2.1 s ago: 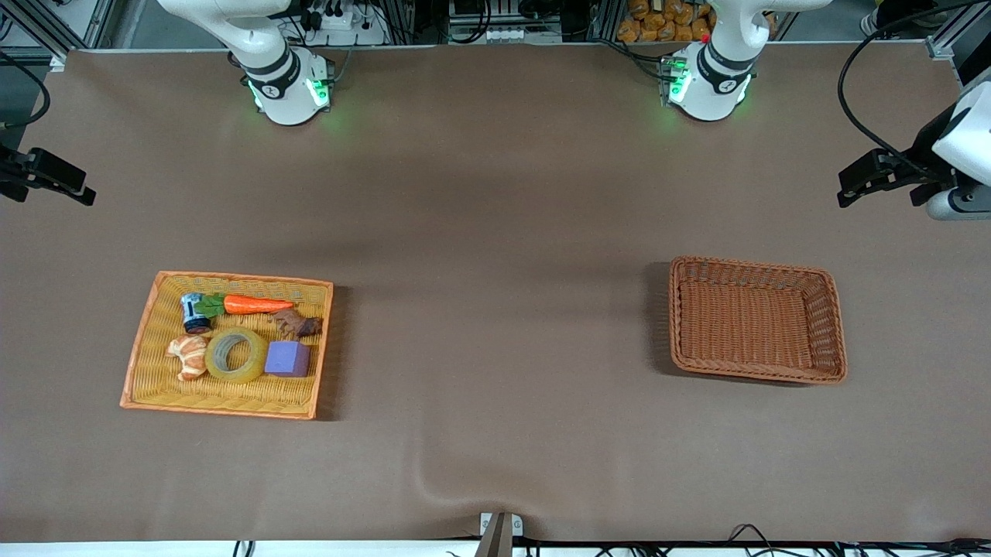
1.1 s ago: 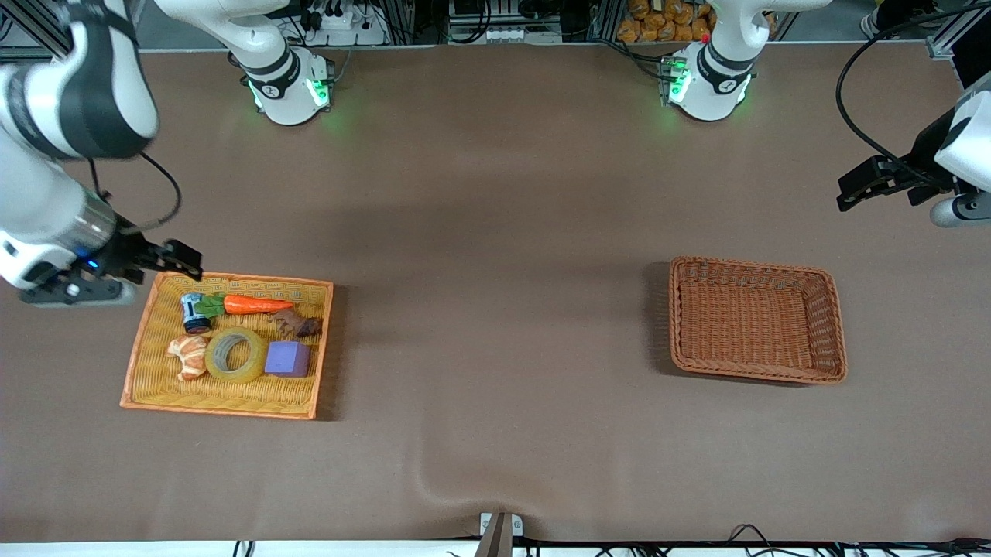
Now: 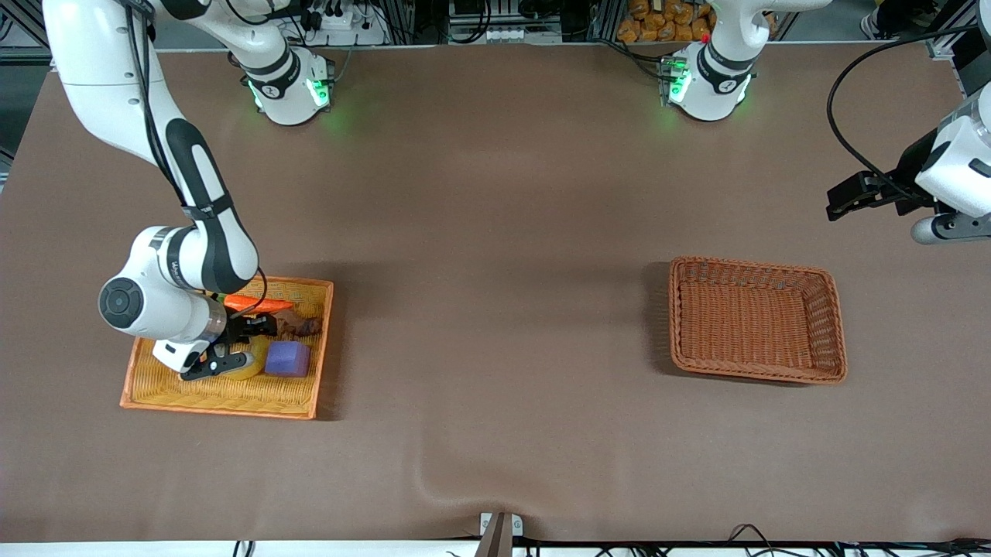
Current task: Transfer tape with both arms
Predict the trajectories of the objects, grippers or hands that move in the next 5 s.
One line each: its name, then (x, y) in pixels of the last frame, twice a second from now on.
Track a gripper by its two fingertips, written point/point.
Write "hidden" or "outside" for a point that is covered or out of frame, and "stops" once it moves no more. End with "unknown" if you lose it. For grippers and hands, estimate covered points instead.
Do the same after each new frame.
yellow tape roll: (235, 354) (244, 357) (254, 359) (382, 337) (515, 309) (542, 295) stops
robot's left gripper: (832, 215)/(895, 210) (831, 217)/(894, 211) (830, 219)/(893, 213) (829, 222)/(891, 216) (826, 225)/(888, 220) (823, 229)/(885, 223) (799, 241)/(858, 238) (694, 276)/(746, 273) (598, 300)/(647, 300) (544, 300)/(589, 301) (540, 295)/(583, 296)
robot's right gripper: (245, 339)/(272, 331) (250, 342)/(259, 339) (234, 345)/(244, 341) (393, 331)/(404, 330) (550, 293)/(560, 293) (534, 297)/(556, 299) (405, 313)/(455, 313) (213, 302)/(267, 305) (128, 283)/(184, 285) (87, 277)/(143, 278) (46, 236)/(106, 236)

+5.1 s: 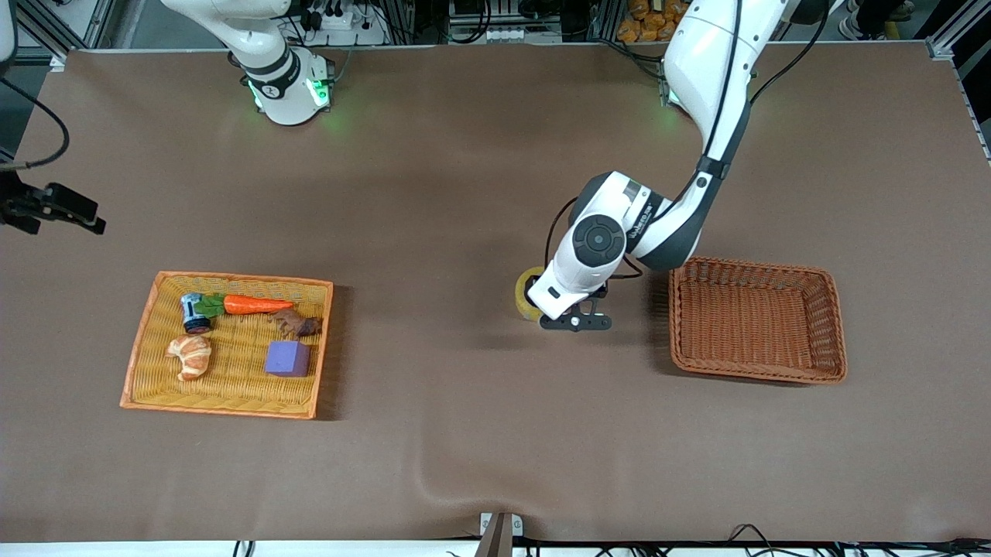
yellow tape roll: (542, 292) (542, 292) (542, 292) (607, 301) (676, 311) (734, 313) (749, 306) (749, 316) stops
robot's left gripper: (539, 294)/(581, 295) (536, 292)/(576, 291) (538, 291)/(569, 290) (561, 307)/(570, 306) (659, 312)/(670, 311) (755, 314)/(766, 314) (768, 308)/(777, 309) (769, 324)/(794, 329) (809, 350)/(863, 361) (819, 297)/(881, 307) (835, 266)/(905, 265)
robot's right gripper: (40, 229)/(101, 229) (39, 210)/(100, 211) (39, 210)/(100, 211) (28, 208)/(90, 210) (27, 207)/(89, 209) (28, 207)/(89, 209) (27, 207)/(89, 209) (27, 207)/(89, 209) (21, 206)/(83, 209) (20, 206)/(82, 209) (13, 205)/(74, 210)

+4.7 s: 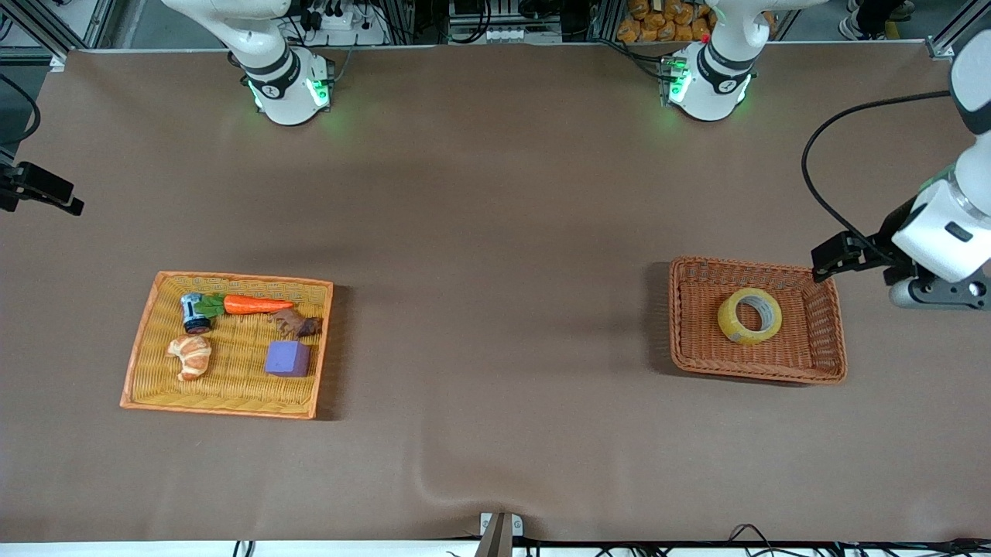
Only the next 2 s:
robot's left gripper: (817, 278)/(882, 281) (842, 243)/(914, 241) (837, 204)/(901, 199) (844, 208)/(908, 203) (860, 196)/(926, 191)

